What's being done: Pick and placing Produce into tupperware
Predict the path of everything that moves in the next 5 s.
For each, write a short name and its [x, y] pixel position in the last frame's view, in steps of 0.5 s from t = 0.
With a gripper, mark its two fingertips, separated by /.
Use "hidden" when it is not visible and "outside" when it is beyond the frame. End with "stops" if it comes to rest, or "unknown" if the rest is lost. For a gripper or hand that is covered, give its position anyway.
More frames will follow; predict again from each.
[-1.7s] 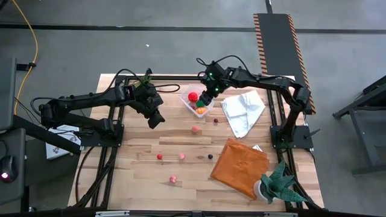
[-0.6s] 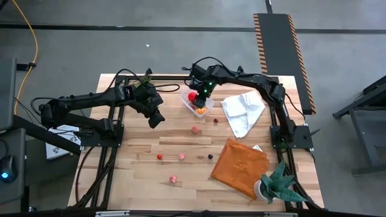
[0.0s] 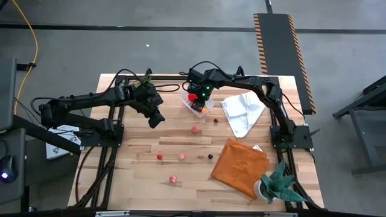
robot's right gripper: [196, 106]/[198, 103] [196, 106]/[198, 102] [199, 100]/[201, 96] [206, 101]/[207, 97] [215, 117]/[215, 113] [215, 120]/[215, 115] [215, 121]/[216, 117] [215, 117]/[216, 114] [215, 119]/[218, 116] [215, 123]/[217, 120] [214, 124]/[216, 120]

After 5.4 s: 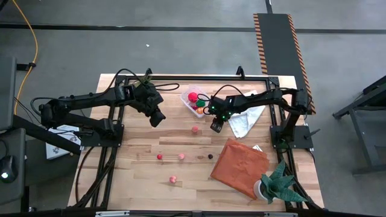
robot's left gripper: [165, 118]/[165, 118] [165, 118]/[165, 118] [165, 118]/[165, 118] [165, 118]/[165, 118] [165, 118]/[165, 118] [165, 118]/[165, 118] [165, 118]/[165, 118] [165, 118]/[165, 118] [166, 116]/[166, 117] [167, 116]/[167, 116] [172, 114]/[172, 114]
robot's right gripper: [215, 123]/[216, 120] [215, 123]/[216, 121] [214, 126]/[214, 124] [209, 120]/[209, 118] [200, 108]/[201, 107] [198, 99]/[199, 98] [197, 100]/[198, 99] [197, 102]/[198, 101] [196, 103]/[197, 102] [195, 104]/[197, 101] [194, 99]/[196, 96]

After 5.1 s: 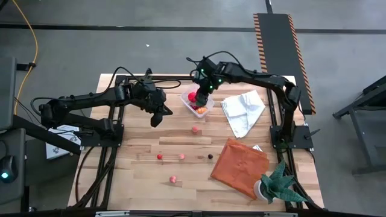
robot's left gripper: [172, 114]/[172, 114] [174, 117]/[174, 117] [173, 121]/[173, 121] [171, 123]/[171, 123] [168, 124]/[168, 124] [162, 125]/[162, 125] stops
robot's right gripper: [195, 98]/[196, 95] [199, 116]/[199, 112] [202, 128]/[202, 125] [205, 136]/[206, 133] [206, 141]/[209, 138] [207, 156]/[209, 152] [208, 152]/[213, 147] [210, 158]/[214, 153] stops

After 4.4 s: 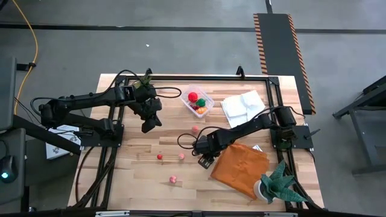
robot's left gripper: [161, 125]/[161, 125] [161, 125]/[161, 125] [160, 126]/[160, 126] [160, 126]/[160, 126] [160, 126]/[160, 126] [160, 126]/[160, 126] [160, 125]/[160, 126] [160, 125]/[160, 125] [166, 122]/[166, 122] [170, 119]/[170, 119] [170, 117]/[170, 118]
robot's right gripper: [208, 159]/[212, 154] [208, 158]/[212, 153] [208, 159]/[212, 154] [209, 158]/[213, 153] [210, 157]/[212, 154] [210, 158]/[212, 155] [207, 149]/[210, 146] [206, 130]/[208, 128] [199, 110]/[201, 108] [200, 91]/[203, 89] [198, 92]/[200, 90]

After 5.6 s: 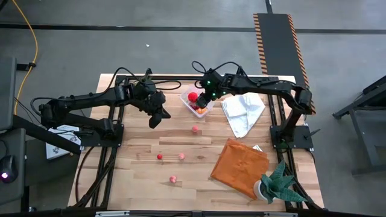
robot's left gripper: [170, 117]/[170, 117] [170, 116]/[170, 116] [170, 116]/[170, 116] [170, 116]/[170, 116] [170, 116]/[170, 116] [170, 120]/[170, 120] [166, 127]/[166, 127] [153, 139]/[153, 139] [158, 150]/[156, 154] [163, 158]/[161, 165] [171, 171]/[169, 179]
robot's right gripper: [199, 99]/[201, 97] [197, 103]/[199, 101] [196, 102]/[199, 100] [196, 104]/[198, 102] [195, 104]/[198, 101] [193, 101]/[196, 98] [202, 113]/[203, 109] [207, 127]/[209, 123] [214, 141]/[215, 136] [220, 139]/[222, 135] [227, 141]/[228, 137]

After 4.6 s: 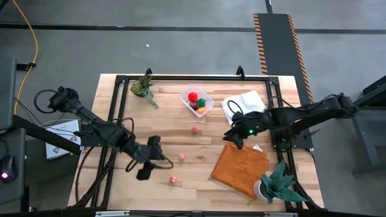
robot's left gripper: [165, 161]/[163, 168] [171, 172]/[169, 180] [171, 172]/[168, 185] [174, 174]/[170, 186] stops
robot's right gripper: [223, 139]/[224, 135] [228, 141]/[229, 137] [229, 141]/[231, 137] [230, 141]/[232, 137] stops

